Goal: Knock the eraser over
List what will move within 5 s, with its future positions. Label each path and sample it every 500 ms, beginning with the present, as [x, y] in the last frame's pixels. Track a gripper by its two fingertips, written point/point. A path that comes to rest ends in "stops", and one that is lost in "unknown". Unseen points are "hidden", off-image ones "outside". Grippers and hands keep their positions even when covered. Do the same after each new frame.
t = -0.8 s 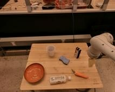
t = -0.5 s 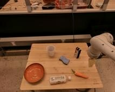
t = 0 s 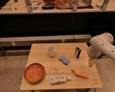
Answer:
robot's right gripper: [89, 67]/[86, 54] [89, 67]/[86, 54] [89, 65]/[86, 52] [89, 63]/[86, 50] [89, 61]/[86, 49] [88, 60]/[85, 48] [88, 60]/[85, 48] [88, 59]/[84, 48] [87, 59]/[84, 48] [86, 57]/[84, 50] [84, 53]/[84, 52]

